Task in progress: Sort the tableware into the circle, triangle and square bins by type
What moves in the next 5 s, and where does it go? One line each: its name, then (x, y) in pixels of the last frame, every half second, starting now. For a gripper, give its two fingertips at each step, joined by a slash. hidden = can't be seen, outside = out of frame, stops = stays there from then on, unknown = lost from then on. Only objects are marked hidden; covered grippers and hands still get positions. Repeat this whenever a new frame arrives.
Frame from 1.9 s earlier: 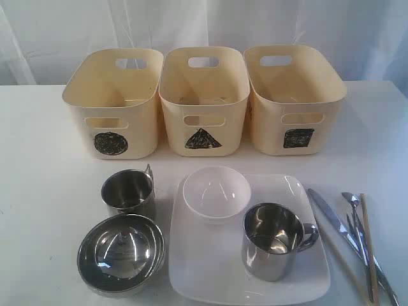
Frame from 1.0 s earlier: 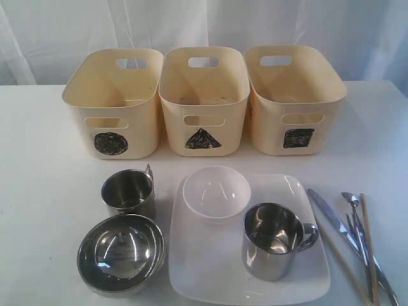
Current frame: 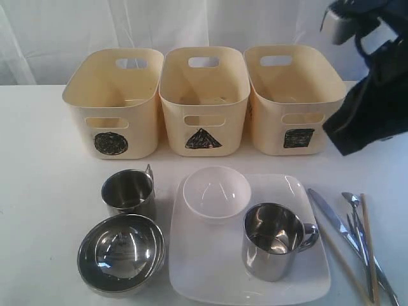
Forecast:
steel mug: (275, 242) (275, 242) (275, 242) (275, 242) (275, 242) (274, 240) (269, 234) (263, 223) (207, 102) (169, 52) (145, 36)
black robot gripper: (324, 127)/(342, 154) (321, 149)/(334, 178) (318, 171)/(325, 203) (315, 191)/(317, 225) (310, 205)/(314, 238) (306, 214)/(309, 239) (302, 222)/(305, 236) (295, 212)/(298, 226) (242, 109)/(239, 122) (199, 65)/(193, 77) (173, 52)/(169, 62)

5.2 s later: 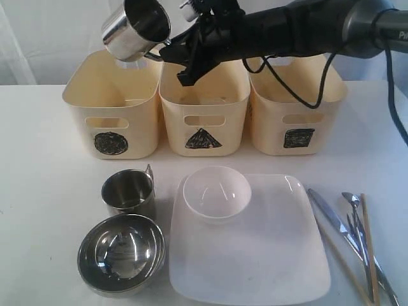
steel mug: (136, 29) (118, 36) (122, 53) (121, 96) (122, 115) (122, 119) stops
black robot gripper: (164, 46)/(160, 55) (148, 52)/(142, 63) (148, 67)/(143, 77) (140, 73)/(147, 92) (147, 32)/(149, 50) (195, 50)/(197, 64) (263, 131)/(270, 146) (328, 224)/(338, 241) (251, 187)/(261, 206) (232, 167)/(243, 186) (223, 182)/(238, 200)

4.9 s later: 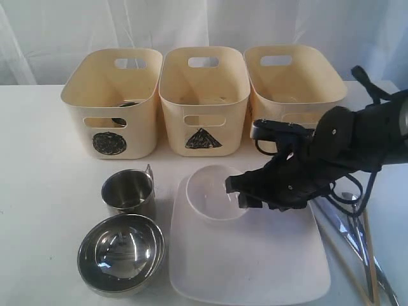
small white bowl: (219, 194) (209, 191) (198, 125) (168, 45) (138, 56) (130, 80) (131, 94) (128, 97) stops
black robot gripper: (227, 184)/(240, 202) (208, 173)/(231, 189) (201, 112)/(223, 128) (169, 37)/(190, 50) (138, 55)/(151, 63) (125, 64)/(135, 70) (167, 80)/(177, 88) (236, 104)/(245, 117) (325, 185)/(335, 203) (346, 273)/(361, 293) (321, 272)/(359, 295)

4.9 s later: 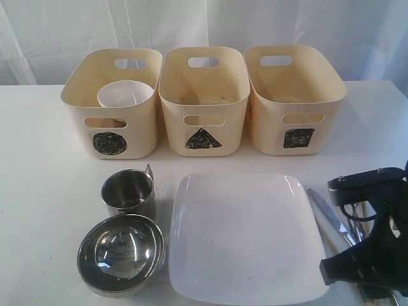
wooden chopstick: (370, 251) (370, 251) (370, 251) (370, 251) (369, 251) (369, 251) (356, 244) (354, 238) (353, 198) (329, 132) (289, 67)
steel spoon: (360, 239) (360, 239) (360, 239) (360, 239) (360, 239) (360, 239) (341, 239) (335, 238) stops
steel fork: (371, 258) (371, 258) (371, 258) (371, 258) (371, 258) (371, 258) (370, 248) (372, 232) stops
steel table knife: (349, 238) (349, 238) (349, 238) (349, 238) (349, 238) (349, 238) (346, 245) stops
black robot gripper: (323, 270)/(360, 293) (315, 277)/(356, 300) (324, 288)/(361, 304) (324, 289)/(360, 305) (321, 290)/(357, 305) (321, 295)/(355, 305) (322, 297)/(347, 305) (327, 294)/(349, 305) (330, 261)/(351, 273) (314, 201)/(333, 211) (274, 141)/(296, 150)

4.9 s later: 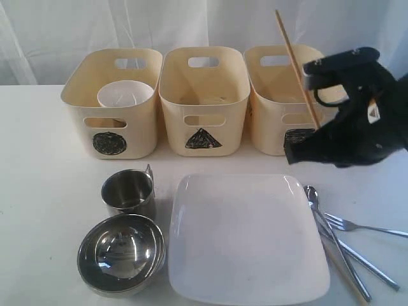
wooden chopstick: (300, 75) (248, 38) (208, 20) (198, 91) (197, 108) stops
black robot gripper: (286, 152)/(307, 159) (226, 99)/(250, 111) (183, 71)/(208, 86) (178, 76)/(198, 92) (236, 61)/(264, 77) (297, 143)/(329, 164) (339, 242)/(371, 262) (336, 304)/(362, 305) (331, 305)/(357, 305) (336, 305)/(359, 305) (338, 305)/(355, 305)

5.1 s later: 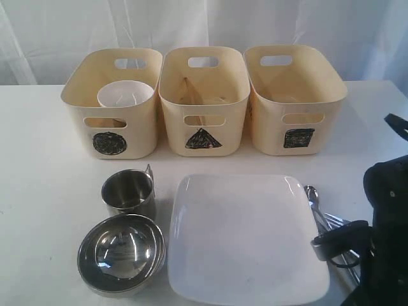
wooden chopstick: (335, 261) (337, 255) (343, 259) (348, 259) (352, 255) (354, 237) (345, 190) (274, 75) (211, 35) (205, 87) (203, 108)
black robot gripper: (338, 305)/(354, 305) (346, 305)/(358, 305) (367, 305)/(379, 305) (378, 305)/(390, 305) (382, 305)/(393, 305) (381, 295)/(392, 302) (368, 258)/(379, 275) (287, 138)/(297, 152) (214, 75)/(233, 92) (198, 63)/(213, 85) (231, 55)/(246, 85)

